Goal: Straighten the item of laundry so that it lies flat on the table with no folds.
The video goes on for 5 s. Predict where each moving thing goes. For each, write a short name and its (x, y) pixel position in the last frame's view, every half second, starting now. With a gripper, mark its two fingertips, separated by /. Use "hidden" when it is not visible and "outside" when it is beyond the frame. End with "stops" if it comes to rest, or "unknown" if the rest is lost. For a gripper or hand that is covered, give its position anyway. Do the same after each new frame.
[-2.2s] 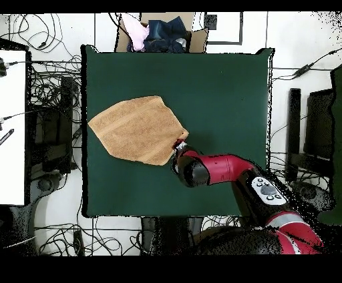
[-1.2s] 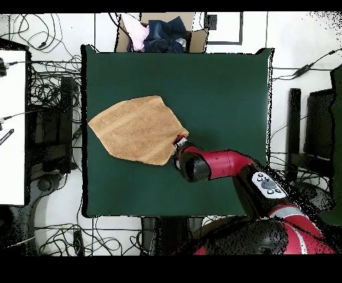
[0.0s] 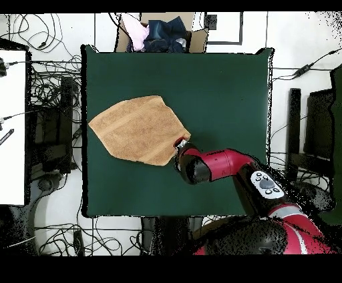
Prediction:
tan towel: (139, 131) (139, 131) (139, 131) (139, 131) (140, 131) (148, 135) (164, 140) (177, 144) (187, 145) (190, 145) (190, 145)
gripper: (183, 141)/(183, 142) (183, 141)/(183, 141) (183, 142)/(183, 142) (182, 143)/(182, 143) (183, 144)/(183, 144) (189, 146)/(189, 146) (208, 150)/(208, 150) (224, 148)/(224, 148) (234, 145)/(234, 145) (234, 144)/(236, 143) (233, 144)/(240, 141)

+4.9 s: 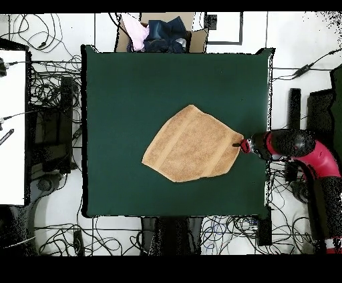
gripper: (233, 144)/(240, 142) (234, 140)/(242, 136) (227, 134)/(236, 129) (207, 120)/(217, 115) (185, 102)/(195, 100) (178, 106)/(187, 106) (179, 107)/(188, 107) (186, 109)/(188, 109) (189, 110)/(189, 110) (176, 107)/(176, 107) (156, 109)/(165, 109)

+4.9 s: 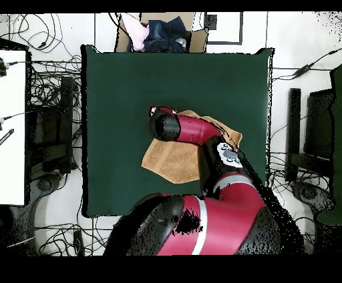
gripper: (156, 108)/(165, 109) (164, 109)/(164, 109) (172, 114)/(172, 114) (169, 116)/(179, 118) (169, 117)/(179, 118) (173, 116)/(183, 117) (183, 117)/(192, 119) (186, 117)/(195, 119) (185, 117)/(195, 119) (186, 117)/(196, 119) (188, 116)/(196, 118)

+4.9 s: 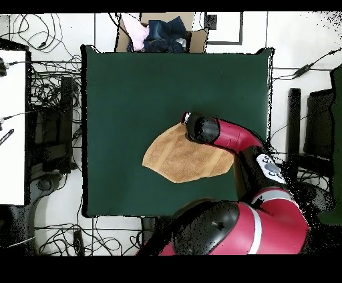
tan towel: (192, 149) (192, 149) (191, 149) (188, 150) (184, 150) (181, 149) (176, 147) (166, 143) (157, 139) (153, 137) (154, 137)
gripper: (187, 116)/(196, 118) (192, 117)/(192, 117) (190, 117)/(190, 117) (171, 114)/(171, 114) (156, 115)/(156, 115) (154, 115)/(154, 115) (145, 115)/(145, 115) (130, 118)/(130, 118) (118, 120)/(118, 120) (119, 116)/(119, 116) (122, 115)/(122, 115)

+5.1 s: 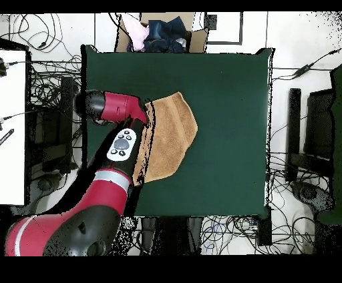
gripper: (122, 114)/(122, 114) (118, 104)/(126, 111) (123, 96)/(131, 103) (135, 99)/(142, 107) (150, 109)/(157, 116) (157, 115)/(164, 122) (157, 118)/(165, 125) (152, 124)/(159, 131) (151, 129)/(158, 135) (148, 128)/(155, 134) (147, 128)/(155, 134)

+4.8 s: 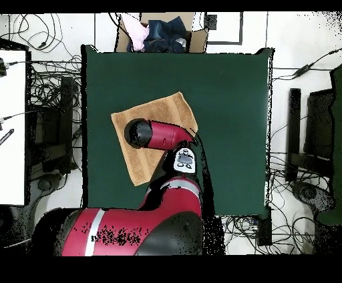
tan towel: (154, 137) (154, 137) (151, 135) (149, 133) (149, 133) (149, 133) (149, 132) (149, 131) (148, 130) (148, 129) (141, 124)
gripper: (148, 128)/(155, 134) (146, 127)/(154, 133) (142, 125)/(150, 131) (128, 120)/(135, 126) (112, 119)/(120, 125) (114, 117)/(121, 124) (114, 116)/(121, 122) (118, 117)/(118, 117) (118, 117)/(118, 117) (117, 115)/(117, 115) (110, 107)/(110, 107)

